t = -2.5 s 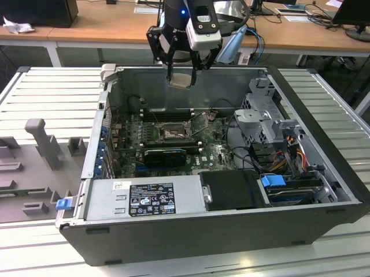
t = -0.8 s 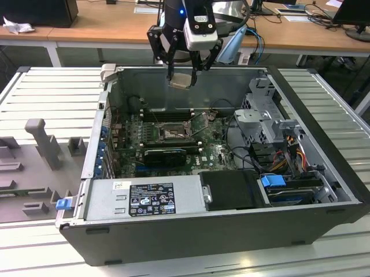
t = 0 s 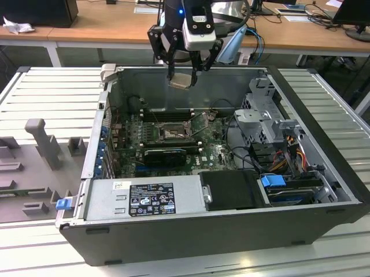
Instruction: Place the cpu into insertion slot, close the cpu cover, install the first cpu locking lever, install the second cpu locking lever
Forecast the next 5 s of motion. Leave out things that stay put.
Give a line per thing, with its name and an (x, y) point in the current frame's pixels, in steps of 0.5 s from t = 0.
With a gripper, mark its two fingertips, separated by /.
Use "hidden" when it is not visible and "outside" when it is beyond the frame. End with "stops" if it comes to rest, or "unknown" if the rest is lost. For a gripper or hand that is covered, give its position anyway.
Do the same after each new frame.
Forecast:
square silver CPU chip: (181, 81) (181, 81) (181, 81) (181, 82) (182, 82) (182, 83) (183, 84) (184, 85) (184, 87) (184, 90) (185, 91)
gripper: (192, 84)/(173, 79) (193, 84)/(173, 79) (193, 85)/(174, 79) (193, 85)/(175, 79) (193, 86)/(176, 79) (193, 88)/(177, 79) (193, 89)/(178, 80) (193, 91)/(180, 81) (193, 93)/(181, 82) (192, 96)/(181, 86) (192, 98)/(182, 87)

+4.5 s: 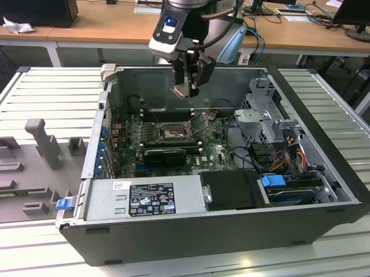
square silver CPU chip: (184, 90) (185, 91) (185, 93) (186, 94) (186, 96) (185, 98) (185, 99) (186, 102) (185, 106) (184, 109) (183, 113)
gripper: (192, 96)/(181, 86) (192, 98)/(182, 87) (192, 99)/(183, 87) (191, 101)/(184, 89) (190, 103)/(185, 91) (189, 104)/(185, 92) (189, 107)/(185, 95) (188, 110)/(185, 98) (187, 113)/(185, 100) (187, 117)/(185, 104) (185, 120)/(182, 108)

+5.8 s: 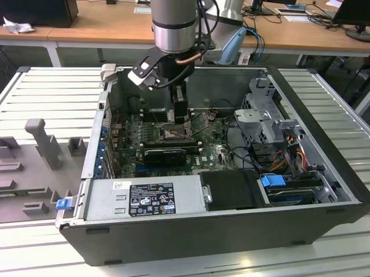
square silver CPU chip: (178, 116) (177, 117) (175, 120) (173, 122) (170, 123) (169, 125) (170, 127) (171, 129) (173, 129) stops
gripper: (179, 123)/(177, 111) (178, 125)/(176, 113) (177, 128)/(175, 116) (174, 130)/(172, 118) (171, 131)/(170, 119) (170, 132)/(169, 120) (170, 134)/(168, 122) (173, 137)/(172, 125) stops

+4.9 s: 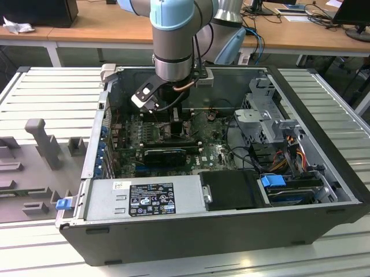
gripper: (175, 138)/(174, 127) (175, 139)/(174, 127) (175, 139)/(173, 126) (175, 139)/(173, 125) (175, 138)/(173, 125) (175, 138)/(173, 125) (175, 135)/(174, 126) (175, 133)/(174, 129) (175, 130)/(175, 129) (175, 127)/(175, 127) (175, 124)/(175, 124)

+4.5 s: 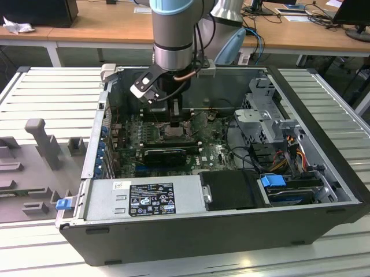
gripper: (175, 127)/(175, 127) (175, 124)/(175, 124) (175, 121)/(175, 121) (177, 119)/(177, 119) (184, 120)/(184, 120) (186, 118)/(186, 118) (188, 117)/(188, 116) (190, 116)/(190, 116) (191, 115)/(191, 115) (196, 115)/(196, 115) (198, 115)/(198, 115)

